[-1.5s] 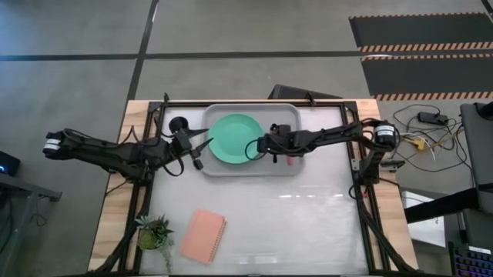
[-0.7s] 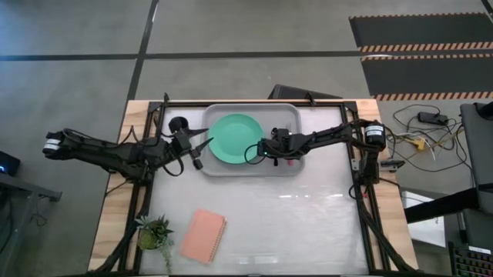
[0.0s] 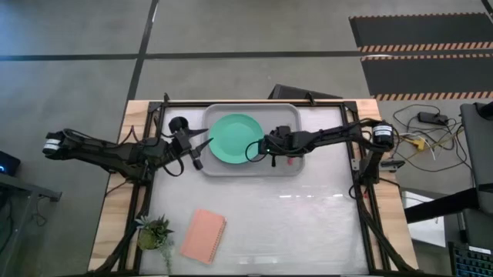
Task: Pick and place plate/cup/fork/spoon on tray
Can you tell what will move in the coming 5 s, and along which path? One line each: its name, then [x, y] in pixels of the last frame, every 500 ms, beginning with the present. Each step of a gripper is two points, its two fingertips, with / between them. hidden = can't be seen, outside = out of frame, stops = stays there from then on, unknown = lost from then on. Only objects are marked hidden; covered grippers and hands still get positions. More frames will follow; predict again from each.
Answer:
black cup: [180, 128] [180, 128] [180, 128] hidden hidden hidden hidden hidden [190, 119] [219, 116] [244, 114]
robot's left gripper: [207, 128]/[211, 136] [207, 128]/[211, 136] [201, 125]/[206, 130] [202, 125]/[205, 127] [198, 132]/[199, 133] [187, 127]/[190, 129] [183, 127]/[190, 131] [188, 130]/[189, 131] [197, 122]/[197, 122] [221, 114]/[221, 114] [246, 110]/[246, 110]
robot's right gripper: [271, 145]/[277, 145] [270, 147]/[274, 145] [278, 169]/[278, 169] [285, 172]/[285, 172] [285, 172]/[285, 172] [286, 172]/[286, 172] [286, 173]/[286, 173] [287, 173]/[287, 173] [289, 172]/[289, 172] [296, 166]/[296, 166] [304, 164]/[304, 164]

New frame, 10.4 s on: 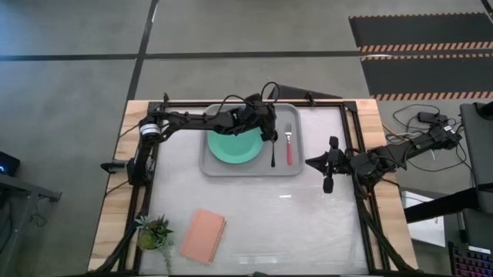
robot's left gripper: [275, 113]/[275, 113] [275, 116]/[275, 116] [276, 116]/[276, 116] [276, 116]/[276, 116] [276, 116]/[276, 116] [276, 117]/[276, 117] [275, 119]/[275, 119] [277, 119]/[277, 119] [254, 115]/[254, 115] [254, 108]/[255, 109] [251, 105]/[257, 109]
robot's right gripper: [306, 162]/[306, 162] [306, 162]/[306, 162] [306, 162]/[306, 162] [304, 158]/[304, 157] [284, 142]/[284, 142] [274, 131]/[274, 131] [271, 129]/[271, 129] [271, 125]/[271, 125] [272, 126]/[272, 126] [281, 129]/[281, 129] [285, 132]/[285, 132]

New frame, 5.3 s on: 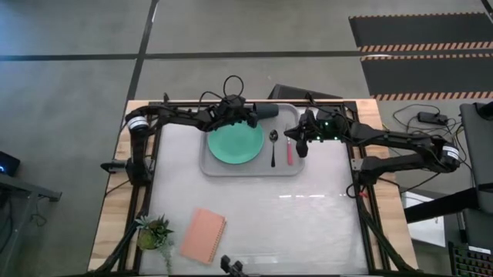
black cup: [265, 111] [265, 111] [264, 109] [261, 106] [260, 102] [263, 107] [266, 110] [267, 112] [269, 112] stops
robot's left gripper: [252, 108]/[258, 111] [256, 110]/[261, 113] [258, 111]/[260, 112] [259, 109]/[259, 109] [256, 104]/[256, 104] [265, 105]/[265, 105] [265, 113]/[265, 113] [266, 113]/[266, 113] [270, 110]/[272, 113] [271, 102]/[273, 105] [270, 119]/[271, 124]
robot's right gripper: [284, 133]/[284, 133] [284, 133]/[284, 133] [284, 134]/[284, 134] [286, 135]/[286, 135] [291, 136]/[291, 136] [293, 138]/[294, 138] [294, 140]/[294, 139] [294, 141]/[294, 141] [294, 141]/[294, 141] [294, 141]/[294, 141] [297, 150]/[297, 150]

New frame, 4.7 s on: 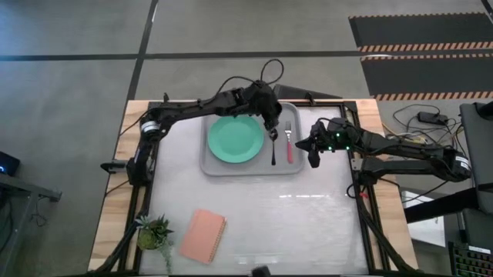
robot's left gripper: [275, 103]/[277, 107] [254, 140]/[254, 145] [204, 161]/[204, 166] [188, 161]/[187, 166] [193, 166]/[192, 171] stops
robot's right gripper: [295, 144]/[295, 144] [296, 155]/[296, 155] [293, 159]/[293, 159] [300, 159]/[300, 159] [310, 163]/[310, 163] [313, 169]/[313, 169] stops

